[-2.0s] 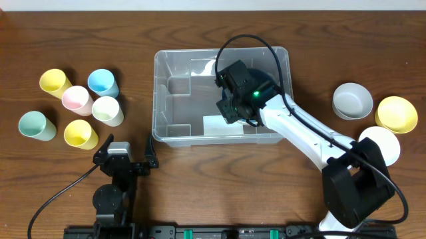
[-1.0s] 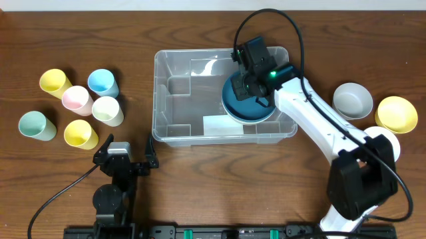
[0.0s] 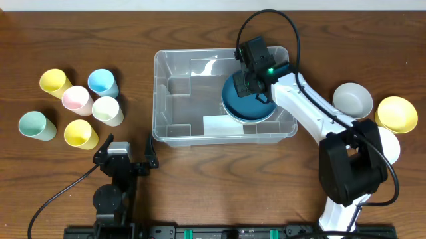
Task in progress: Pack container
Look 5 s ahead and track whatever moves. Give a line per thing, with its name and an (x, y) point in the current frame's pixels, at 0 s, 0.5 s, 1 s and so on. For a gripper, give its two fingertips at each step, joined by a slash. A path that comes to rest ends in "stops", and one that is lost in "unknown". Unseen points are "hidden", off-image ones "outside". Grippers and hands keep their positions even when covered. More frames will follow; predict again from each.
large dark blue bowl: (249, 95) (249, 95) (249, 94) (249, 90) (249, 89) (249, 85) stops
large cream bowl: (249, 99) (249, 99) (249, 98) (248, 95) (248, 94) (248, 90) stops
robot's right gripper: (245, 82)/(245, 81) (247, 78)/(247, 78) (249, 72)/(249, 72) (253, 71)/(253, 71) (254, 69)/(254, 69) (258, 66)/(258, 66) (258, 68)/(261, 67) (234, 63)/(260, 55) (266, 53)/(304, 53) (356, 80)/(385, 101) (351, 105)/(369, 122)

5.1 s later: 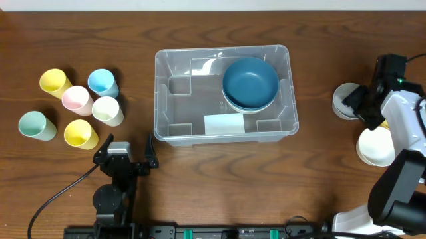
small grey bowl: (353, 102) (352, 102) (346, 104) (338, 103) (339, 96) (336, 65) (268, 57) (250, 77) (233, 98) (216, 118) (217, 120)
robot's right gripper: (351, 105)/(366, 121) (350, 113)/(359, 123) (351, 118)/(355, 122) (353, 118)/(353, 118) (357, 106)/(357, 106) (356, 73)/(356, 73) (288, 59)/(288, 59) (232, 82)/(232, 82) (230, 98)/(230, 98) (234, 113)/(234, 113) (229, 111)/(236, 110)

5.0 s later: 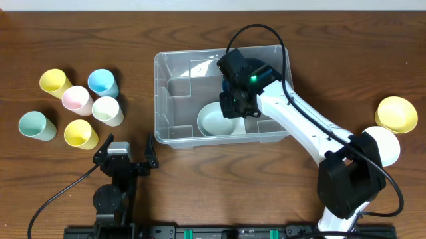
small yellow bowl: (396, 115) (396, 115) hidden hidden hidden (396, 115) (396, 115) (394, 116) (392, 108) (374, 70) (273, 58)
robot's right gripper: (229, 111)/(236, 110) (230, 93)/(241, 91) (321, 77)/(333, 83) (385, 110)/(393, 120) (406, 124)/(413, 136) (405, 121)/(413, 134) (403, 128)/(410, 137) (400, 133)/(403, 137) (403, 130)/(403, 130) (397, 74)/(397, 74) (278, 62)/(278, 62)

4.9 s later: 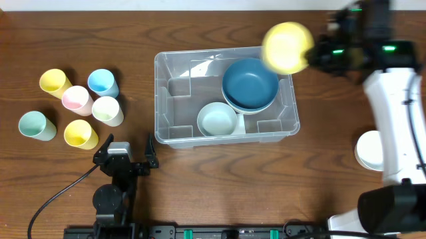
small yellow bowl: (288, 48) (215, 94) (215, 106) (217, 119) stops
small white bowl: (377, 151) (377, 151) (377, 151) (377, 151) (377, 151) (377, 151) (377, 151) (377, 151) (377, 151) (377, 151) (363, 133)
robot's right gripper: (301, 56)/(301, 56) (234, 92)/(234, 92) (233, 102)/(233, 102) (230, 109)/(237, 108) (227, 112)/(234, 110) (318, 92)/(330, 96) (354, 135)/(364, 144) (362, 147)/(373, 167) (374, 153)/(382, 177) (375, 165)/(378, 175) (375, 162)/(375, 162)

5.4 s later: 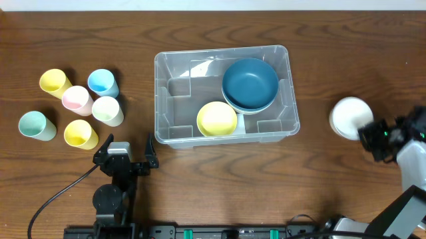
small white bowl: (351, 118) (332, 77) (279, 92) (226, 107) (215, 114) (216, 117) stops
robot's left gripper: (113, 135)/(148, 134) (113, 135)/(148, 134) (113, 135)/(148, 134) (113, 135)/(148, 134) (113, 135)/(148, 134) (113, 135)/(148, 134) (113, 135)/(148, 134) (113, 135)/(148, 134) (113, 135)/(148, 134) (119, 137)/(153, 137) (89, 129)/(131, 123)
robot's right gripper: (359, 133)/(359, 133) (347, 75)/(347, 75) (256, 84)/(257, 84) (235, 105)/(235, 105) (235, 112)/(235, 112) (227, 114)/(237, 113) (262, 80)/(282, 80) (363, 77)/(390, 101) (356, 103)/(377, 129) stops

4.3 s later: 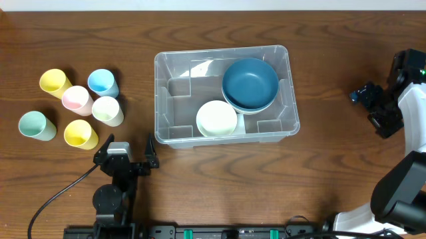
cream cup: (108, 112) (108, 112) (108, 112) (108, 112) (108, 112) (108, 112) (108, 112) (108, 112) (108, 112) (110, 113) (120, 105)
robot's left gripper: (114, 135)/(149, 134) (95, 135)/(135, 130) (98, 115)/(137, 111) (94, 107)/(131, 101) (95, 97)/(131, 92) (109, 106)/(134, 103) (114, 108)/(133, 106) (116, 107)/(132, 106) (114, 108)/(121, 107) (118, 109)/(119, 109) (131, 102)/(131, 102)

